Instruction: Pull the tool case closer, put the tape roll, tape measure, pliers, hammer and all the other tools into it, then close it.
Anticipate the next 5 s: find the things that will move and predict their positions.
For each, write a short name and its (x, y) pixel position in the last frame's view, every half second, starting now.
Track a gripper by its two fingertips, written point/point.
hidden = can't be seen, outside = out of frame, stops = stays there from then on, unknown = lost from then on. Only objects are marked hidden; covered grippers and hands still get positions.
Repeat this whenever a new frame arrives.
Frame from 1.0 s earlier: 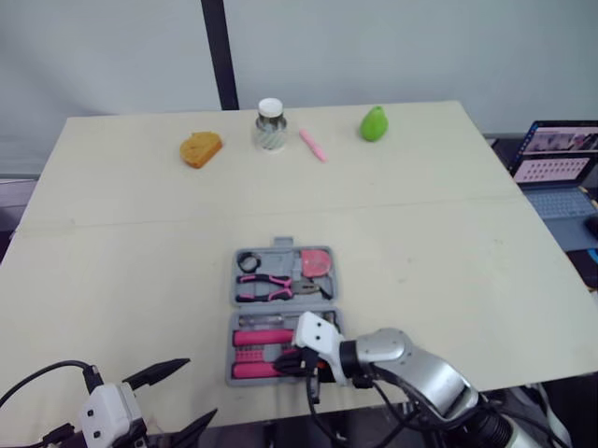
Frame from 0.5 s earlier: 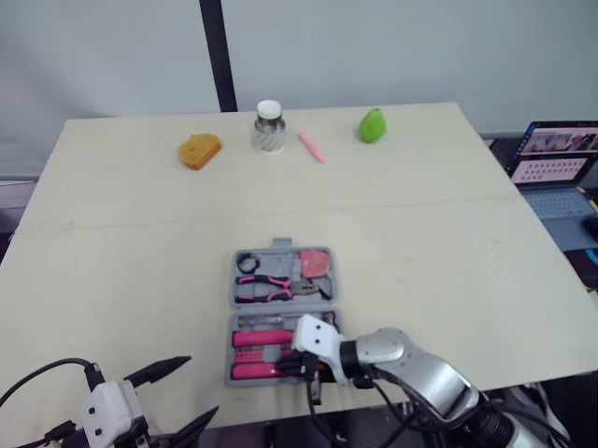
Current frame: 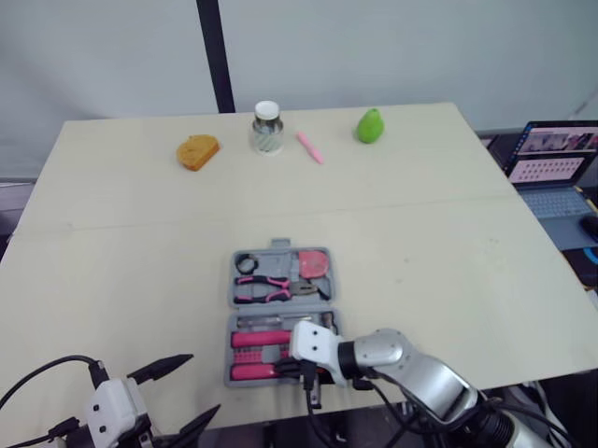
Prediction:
gray tool case: (283, 316) (285, 316) (287, 315) (287, 315) (290, 315) (290, 314) (294, 314) (294, 320) (292, 338) stops
left gripper: (193, 356)/(221, 405) (192, 344)/(219, 390) (182, 326)/(207, 363) (153, 294)/(169, 306) (182, 305)/(185, 308) (222, 294)/(224, 297) (239, 298)/(241, 301) (245, 311)/(247, 314) (242, 330)/(244, 334) stops
right gripper: (274, 369)/(275, 364) (279, 343)/(280, 339) (306, 318)/(307, 315) (394, 302)/(395, 299) (379, 298)/(380, 294) (361, 300)/(362, 296) (345, 301)/(346, 298) (337, 310)/(339, 307) (337, 326)/(339, 323) stops

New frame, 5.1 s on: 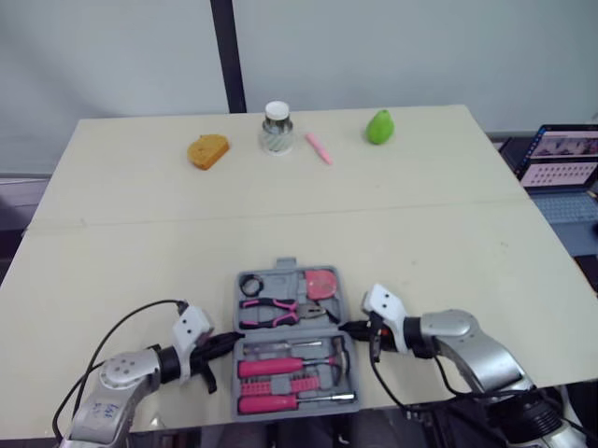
left gripper: (243, 334)/(245, 337) (244, 339)/(246, 342) (246, 343)/(248, 347) (248, 348)/(249, 352) (249, 347)/(251, 350) (251, 356)/(253, 360) (253, 369)/(254, 373) (254, 374)/(256, 378) (255, 374)/(257, 378) (252, 368)/(254, 371) (229, 344)/(231, 348)
right gripper: (338, 329)/(340, 326) (340, 310)/(346, 305) (342, 292)/(352, 283) (344, 274)/(358, 262) (343, 272)/(357, 259) (338, 276)/(353, 264) (332, 282)/(347, 271) (325, 284)/(341, 272) (318, 284)/(335, 270) (317, 288)/(334, 270) (321, 305)/(329, 280)

